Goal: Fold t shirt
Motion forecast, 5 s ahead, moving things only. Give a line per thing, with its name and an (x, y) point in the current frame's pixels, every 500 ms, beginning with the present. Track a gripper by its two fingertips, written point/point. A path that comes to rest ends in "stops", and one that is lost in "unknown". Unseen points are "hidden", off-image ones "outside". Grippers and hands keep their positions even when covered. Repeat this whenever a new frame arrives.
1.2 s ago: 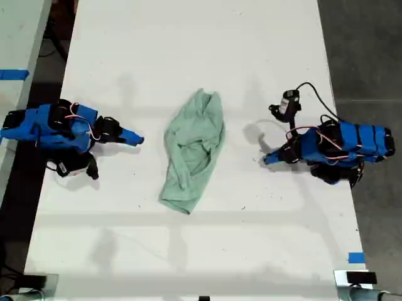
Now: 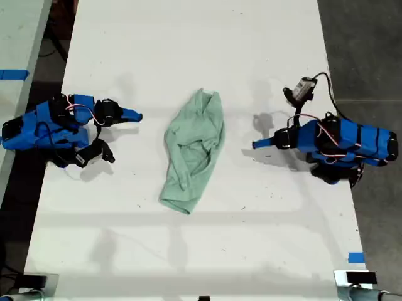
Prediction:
green t-shirt: (195, 149) (195, 149) (195, 149) (197, 155) (198, 163) (198, 170) stops
robot's left gripper: (142, 120)/(142, 120) (154, 152)/(163, 151) (179, 193)/(187, 196) (181, 196)/(181, 196) (181, 201)/(182, 201) (179, 221)/(179, 221) (182, 214)/(194, 222) (176, 210)/(176, 210) (173, 215)/(184, 221) (180, 201)/(180, 201) (183, 207)/(183, 207)
robot's right gripper: (262, 144)/(256, 144) (222, 167)/(209, 171) (201, 184)/(188, 190) (197, 195)/(185, 202) (199, 200)/(198, 201) (202, 207)/(201, 208) (204, 203)/(203, 204) (204, 204)/(203, 205) (204, 205)/(203, 206) (203, 206)/(202, 207) (201, 206)/(200, 207)

